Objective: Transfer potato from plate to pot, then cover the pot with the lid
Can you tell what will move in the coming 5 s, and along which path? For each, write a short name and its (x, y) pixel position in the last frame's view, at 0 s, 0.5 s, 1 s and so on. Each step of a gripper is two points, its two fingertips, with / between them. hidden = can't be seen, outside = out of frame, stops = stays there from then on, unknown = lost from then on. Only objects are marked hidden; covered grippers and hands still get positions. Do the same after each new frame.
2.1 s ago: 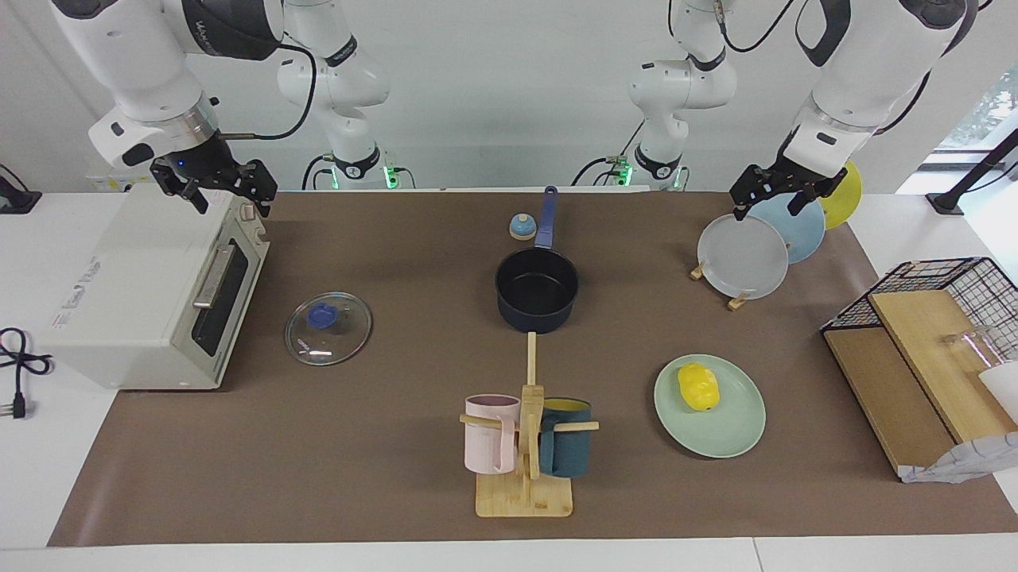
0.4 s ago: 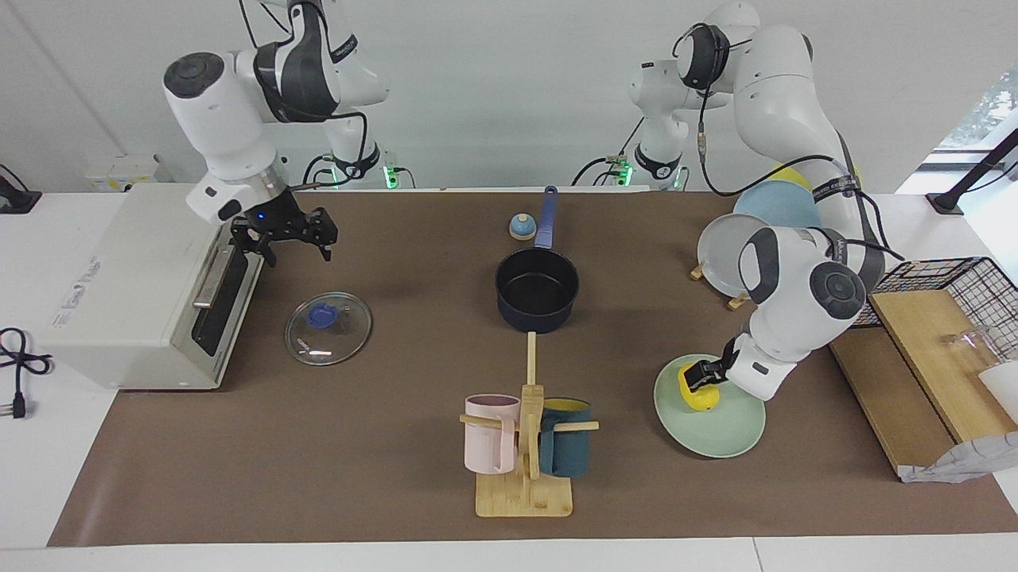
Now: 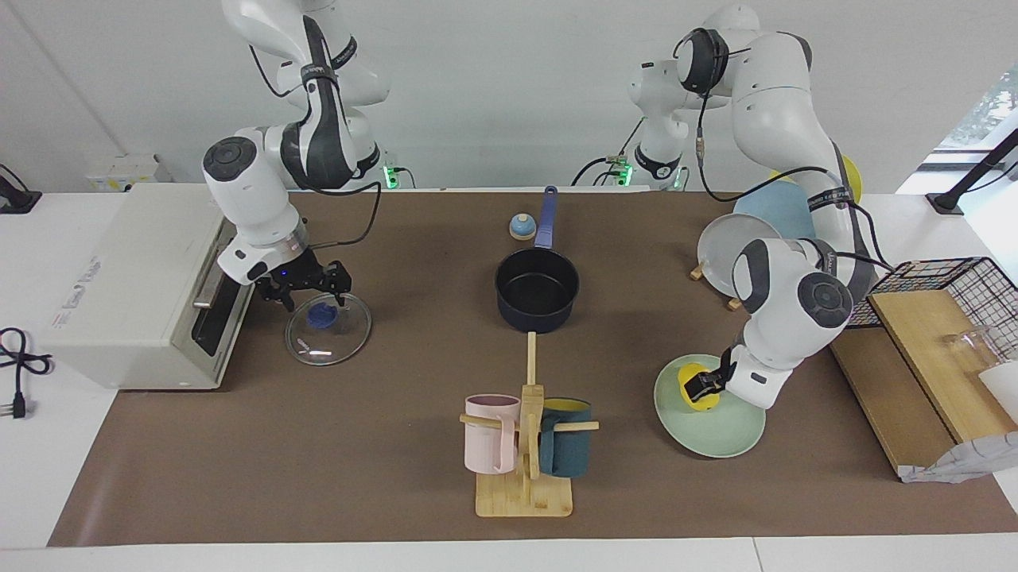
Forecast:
yellow potato: (698, 386) (698, 386) (694, 383) (660, 306) (593, 269) (545, 266) (537, 272) (532, 279) stops
glass lid with blue knob: (329, 329) (329, 329) (329, 329) (329, 329) (329, 329) (329, 329) (330, 328) (335, 327) (346, 325) (354, 322) (360, 321)
robot's left gripper: (696, 399)/(737, 388) (695, 402)/(727, 393) (693, 400)/(719, 393) (679, 329)/(709, 324) (565, 284)/(595, 282) (526, 276)/(554, 277) (520, 283)/(547, 286) (511, 291)/(537, 296) (513, 293)/(539, 299) (516, 294)/(541, 300) (522, 283)/(563, 291)
robot's right gripper: (294, 309)/(340, 304) (298, 327)/(343, 321) (302, 326)/(346, 319) (305, 324)/(348, 317) (306, 324)/(343, 318) (310, 324)/(340, 319) (310, 324)/(340, 319) (312, 321)/(342, 316) (328, 318)/(359, 312) (333, 317)/(364, 312) (341, 315)/(372, 310)

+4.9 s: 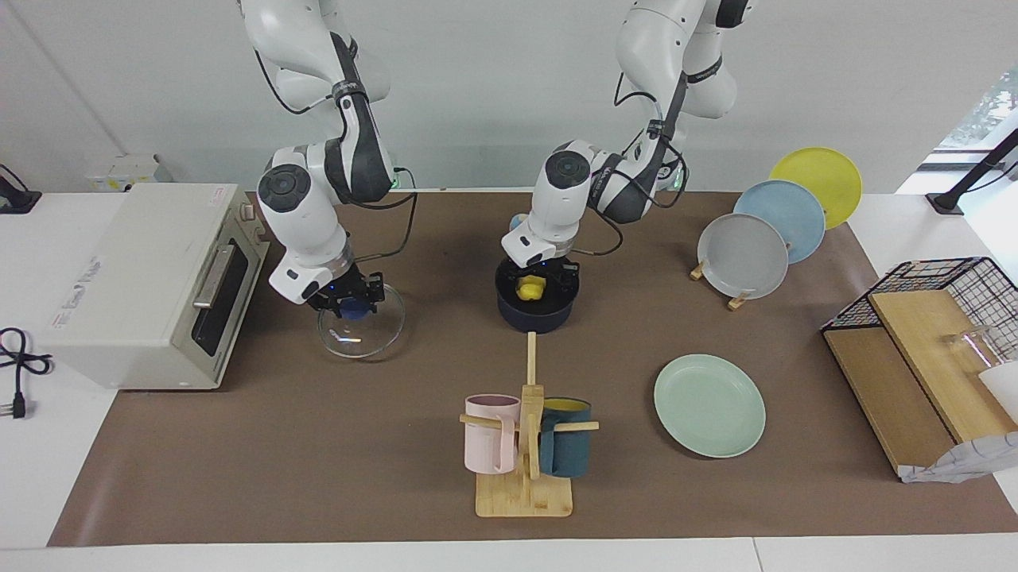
glass lid with blue knob: (359, 321) (361, 319) (452, 274) (510, 268) (534, 272) stops
robot's left gripper: (515, 288)/(556, 296) (609, 256)/(658, 259) (720, 224)/(772, 225) (751, 212)/(806, 209) (744, 227)/(797, 225) (755, 224)/(809, 221) stops
robot's right gripper: (342, 315)/(373, 310) (342, 315)/(373, 310) (435, 265)/(468, 263) (511, 262)/(543, 258) (522, 266)/(552, 261) (524, 265)/(553, 261) (524, 266)/(553, 262) (524, 268)/(554, 264) (523, 270)/(553, 266) stops

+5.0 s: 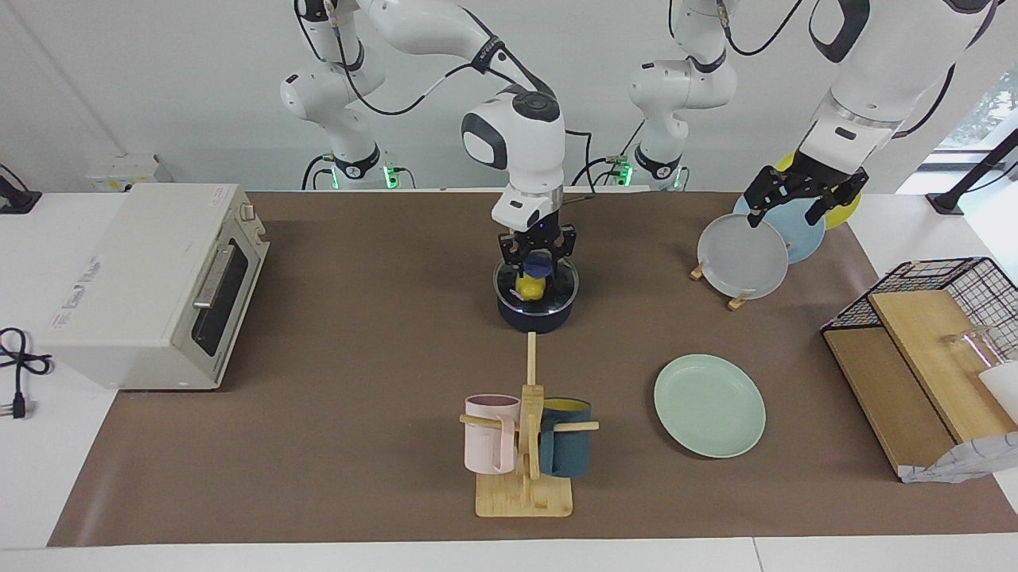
robot's right gripper: (522, 276)/(552, 272) (512, 276)/(555, 271) (483, 271)/(533, 270) (352, 251)/(409, 250) (221, 205)/(283, 204) (204, 195)/(266, 195) stops

